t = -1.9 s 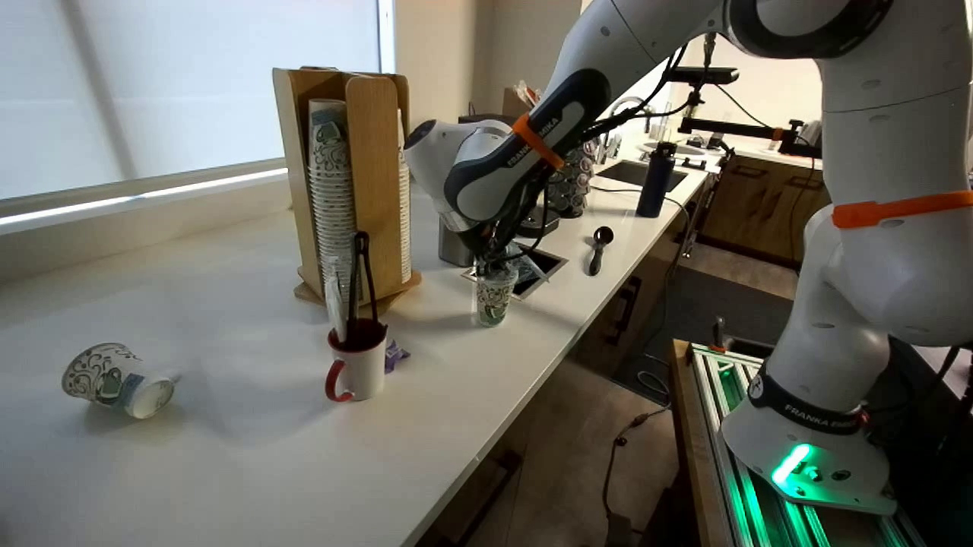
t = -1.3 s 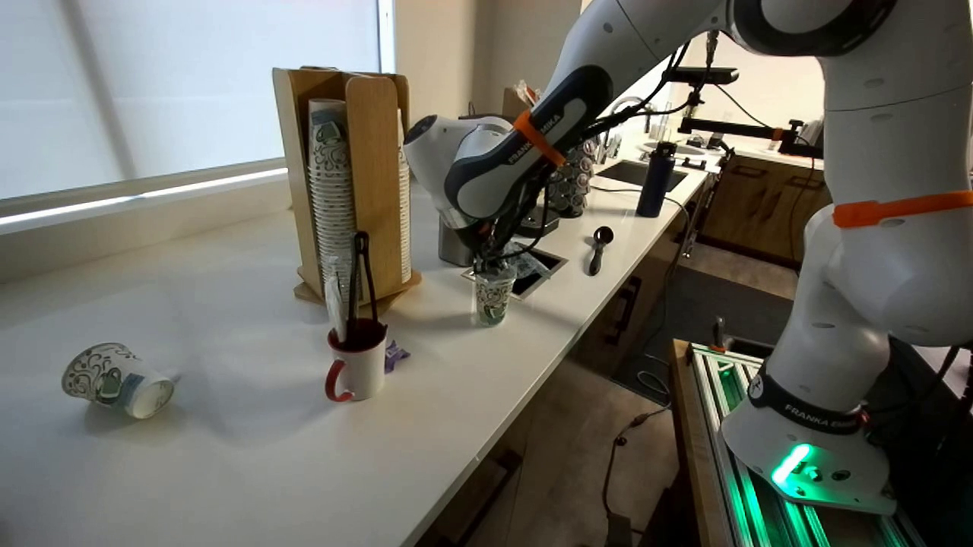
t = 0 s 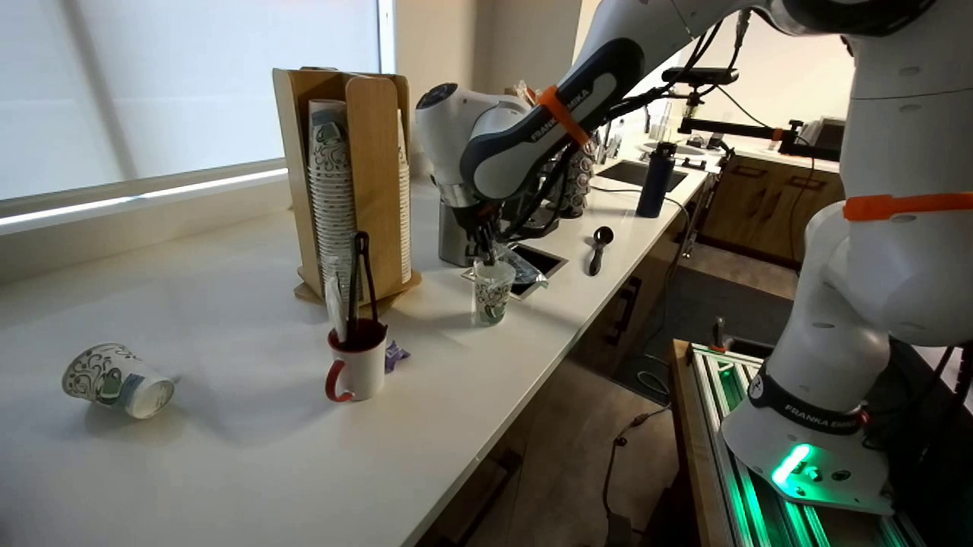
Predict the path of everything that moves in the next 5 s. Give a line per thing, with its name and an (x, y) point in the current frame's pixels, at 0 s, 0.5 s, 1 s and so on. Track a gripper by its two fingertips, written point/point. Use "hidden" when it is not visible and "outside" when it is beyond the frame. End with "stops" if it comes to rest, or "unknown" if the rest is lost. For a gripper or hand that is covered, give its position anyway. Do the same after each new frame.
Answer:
gripper: (489, 263)/(489, 263) (502, 248)/(502, 248) (522, 249)/(521, 251) (541, 239)/(525, 252) (539, 232)/(512, 249) (531, 242)/(496, 246) (540, 253)/(509, 255) (520, 259)/(510, 260) (511, 256)/(502, 257) (515, 256)/(496, 257) (506, 262)/(506, 262)

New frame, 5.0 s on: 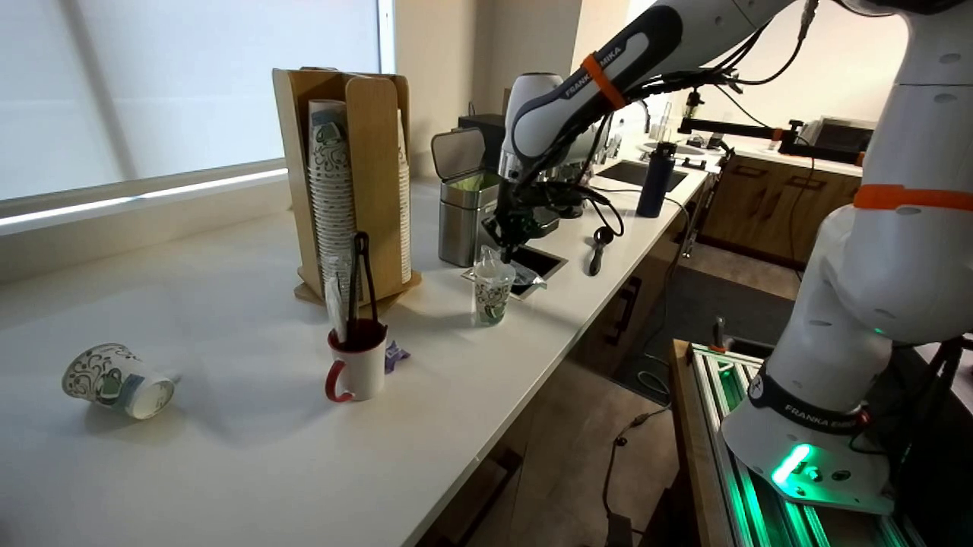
gripper: (506, 262)/(506, 262) (500, 256)/(499, 256) (493, 266)/(492, 266) (510, 282)/(509, 282) (498, 286)/(498, 286) (493, 288)/(493, 288) (500, 277)/(486, 283) (514, 259)/(481, 271) (516, 255)/(483, 266) (504, 265)/(491, 270) (499, 276)/(498, 277)

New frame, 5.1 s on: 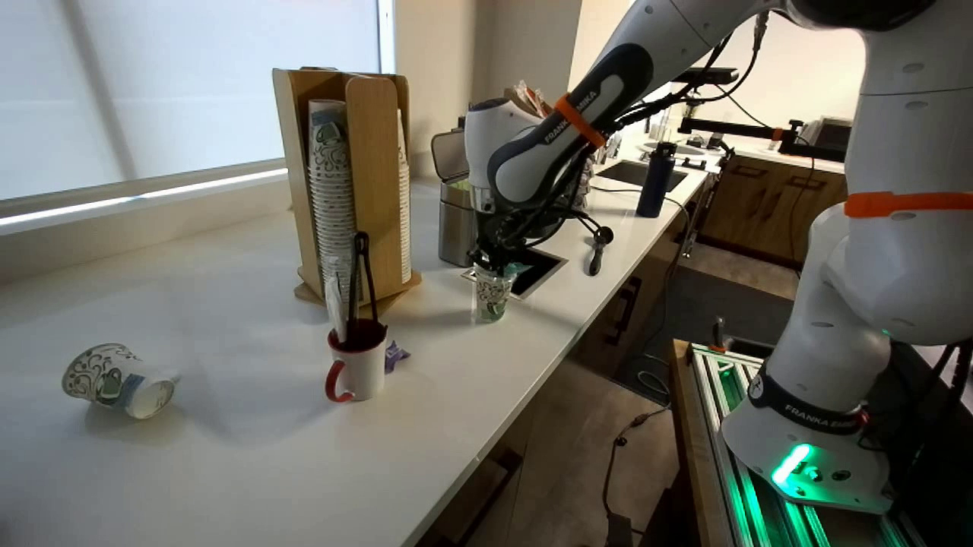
gripper: (499, 281)/(499, 281) (502, 291)/(502, 291) (500, 289)/(500, 289) (504, 283)/(494, 286) (501, 282)/(496, 284) (502, 276)/(493, 279) (507, 269)/(488, 275) (499, 271)/(498, 271) (505, 263)/(494, 266) (514, 250)/(484, 258) (517, 242)/(485, 249)

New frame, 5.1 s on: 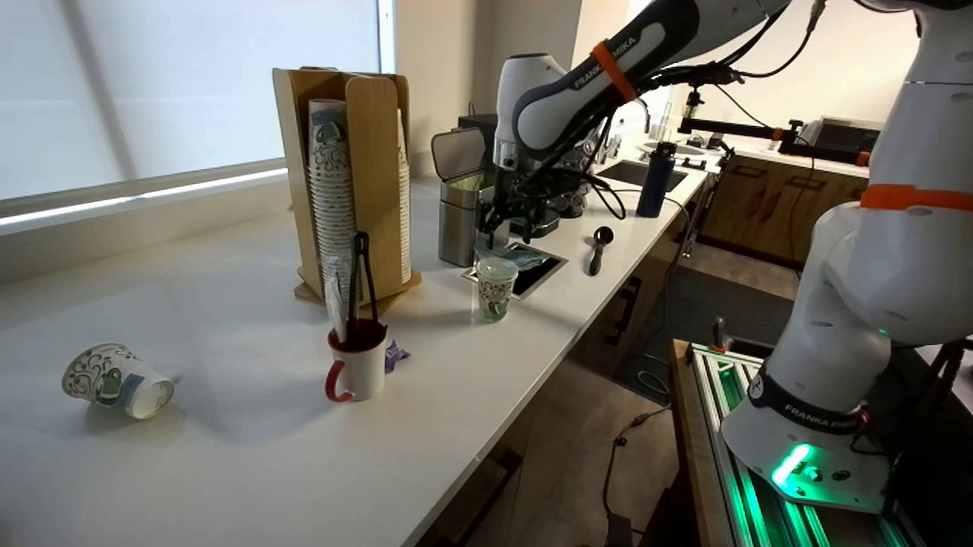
gripper: (524, 242)/(491, 248) (575, 244)/(536, 241) (575, 242)/(536, 237) (557, 246)/(518, 240) (559, 248)/(520, 242) (551, 248)/(513, 238) (555, 260)/(516, 249) (553, 257)/(513, 245) (552, 263)/(514, 246) (554, 273)/(515, 255) (553, 277)/(521, 264)

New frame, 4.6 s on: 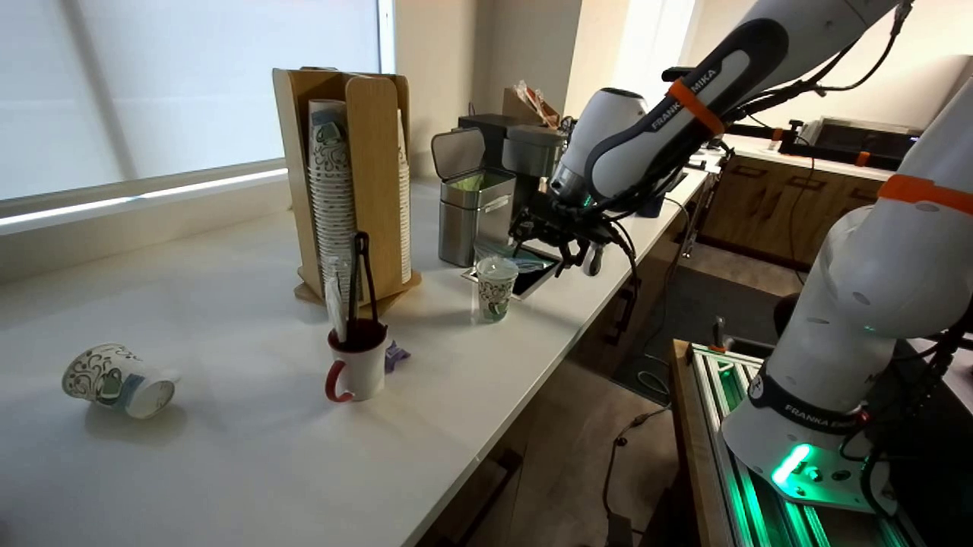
clear plastic zip bag: (505, 264) (503, 264) (501, 264) (497, 261) (490, 263) (490, 262) (498, 256) (505, 251) (501, 254) (493, 258) (480, 264)
gripper: (555, 274)/(516, 258) (552, 276)/(524, 265) (543, 268)/(538, 266) (532, 251)/(532, 251) (521, 252)/(521, 251) (532, 254)/(532, 254) (544, 236)/(544, 236) (547, 232)/(546, 232) (543, 234)/(543, 234) (526, 236)/(525, 236) (515, 247)/(514, 247)

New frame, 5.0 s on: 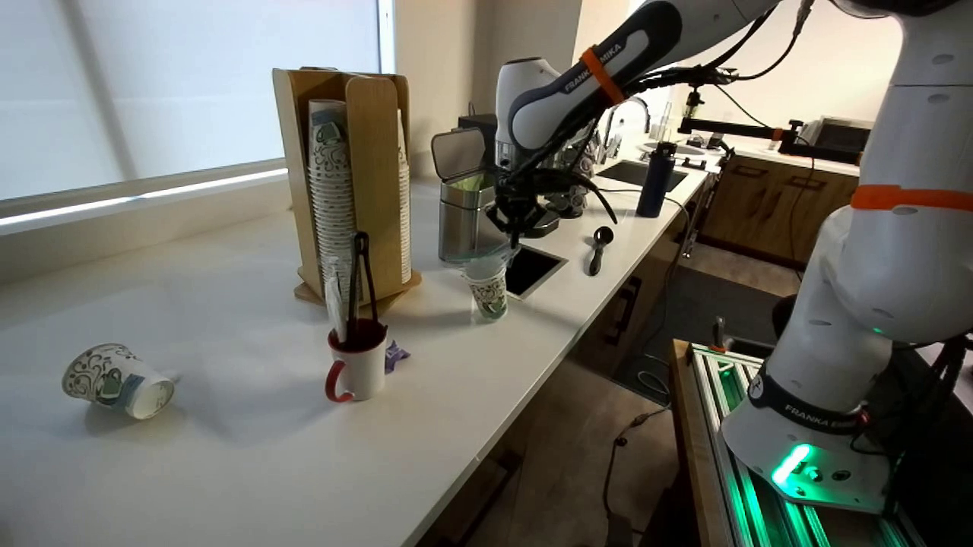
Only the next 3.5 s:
clear plastic zip bag: (480, 264) (496, 264) (497, 258) (500, 265) (508, 265) (515, 264) (503, 260) (505, 260)
gripper: (515, 247)/(514, 247) (531, 250)/(531, 250) (512, 235)/(511, 235) (512, 249)/(512, 249) (532, 249)/(532, 249) (542, 245)/(542, 245) (548, 244)/(537, 246) (555, 230)/(525, 235)

